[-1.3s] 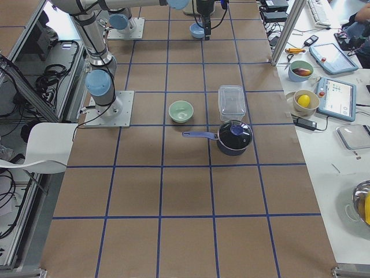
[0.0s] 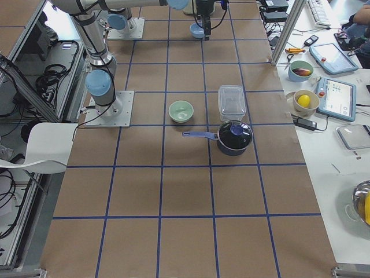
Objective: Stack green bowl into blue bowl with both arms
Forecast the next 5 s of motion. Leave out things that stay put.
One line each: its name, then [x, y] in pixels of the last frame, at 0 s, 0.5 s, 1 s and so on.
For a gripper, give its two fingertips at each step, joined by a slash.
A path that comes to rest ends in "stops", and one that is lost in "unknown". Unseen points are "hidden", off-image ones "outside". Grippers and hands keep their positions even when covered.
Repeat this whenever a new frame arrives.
green bowl: [181, 111] [181, 111] [181, 111] [181, 111] [181, 111] [181, 111] [181, 111] [189, 93] [199, 71] [199, 64] [196, 61]
blue bowl: [198, 31] hidden hidden hidden [194, 53] [194, 55] [194, 57] stops
left gripper: [207, 40]/[207, 38] [207, 59]/[207, 57] [205, 78]/[205, 76] [198, 98]/[197, 95] [191, 117]/[190, 114] [188, 121]/[187, 118] [185, 121]/[184, 118] [191, 103]/[191, 100] [199, 80]/[199, 78] [199, 73]/[199, 70] [198, 68]/[197, 65]
right gripper: outside outside [201, 38]/[200, 35] [200, 47]/[199, 44] [198, 56]/[197, 54] [203, 47]/[202, 44] [210, 32]/[209, 30] outside outside outside outside

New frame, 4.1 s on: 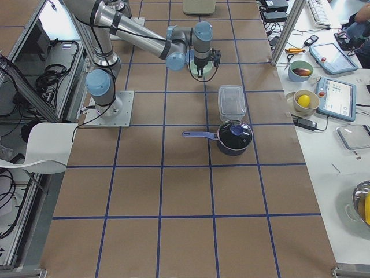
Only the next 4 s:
green bowl: [201, 68] [198, 64] [196, 60] [194, 57] stops
left gripper: [200, 77]/[200, 75] [199, 72]/[199, 70] [198, 67]/[197, 64] [197, 61]/[197, 59] [201, 53]/[201, 50] [202, 38]/[202, 35] [204, 36]/[204, 34] [207, 43]/[207, 40] [206, 43]/[206, 41]

